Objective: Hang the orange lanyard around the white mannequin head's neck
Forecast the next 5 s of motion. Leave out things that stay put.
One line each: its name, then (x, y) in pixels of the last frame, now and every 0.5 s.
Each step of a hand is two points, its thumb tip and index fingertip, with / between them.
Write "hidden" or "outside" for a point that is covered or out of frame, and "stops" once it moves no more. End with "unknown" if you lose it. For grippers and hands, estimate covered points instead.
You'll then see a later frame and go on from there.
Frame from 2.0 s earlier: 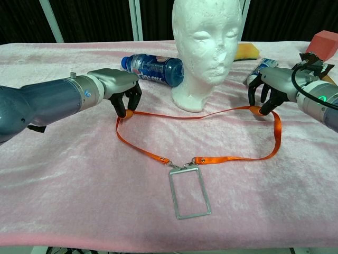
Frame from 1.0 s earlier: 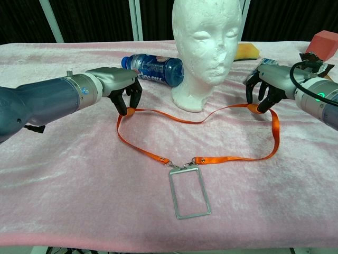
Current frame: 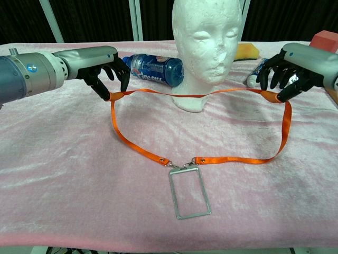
orange lanyard with badge holder: (201, 143) (199, 118) (196, 89) (191, 58) (190, 48) (188, 45) (187, 45) (186, 46) (184, 47) (184, 51) (185, 56)
left robot hand: (123, 95)/(123, 92) (132, 64)/(134, 61) (144, 31)/(143, 26) (136, 0)/(135, 0) outside outside outside outside (134, 0)/(132, 0) (134, 3)/(132, 1) (134, 19)/(132, 15)
right robot hand: (261, 93)/(264, 90) (260, 44)/(263, 39) outside outside outside outside outside outside outside outside outside

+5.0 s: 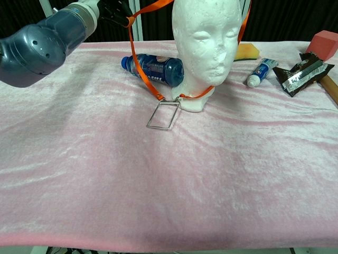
orange lanyard with badge holder: (185, 56) (186, 61) (187, 85) (187, 89) stops
left robot hand: (134, 19)/(132, 15) (133, 25)/(132, 22) (148, 34)/(136, 9) (135, 17)/(120, 0) (24, 34)/(8, 0) outside outside outside outside outside outside
right robot hand: outside outside outside outside outside outside (295, 136)/(265, 119) (233, 132)/(207, 122) (193, 124)/(174, 113) (182, 130)/(167, 118) (179, 135)/(166, 129)

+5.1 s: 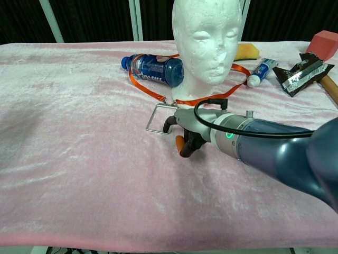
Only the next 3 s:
orange lanyard with badge holder: (187, 90) (188, 93) (192, 101) (195, 104) (199, 107) stops
right robot hand: (178, 137)/(165, 132) (180, 137)/(167, 138) (198, 141)/(189, 153) (218, 143)/(209, 157) (239, 143)/(229, 157) (264, 113)/(245, 82) outside

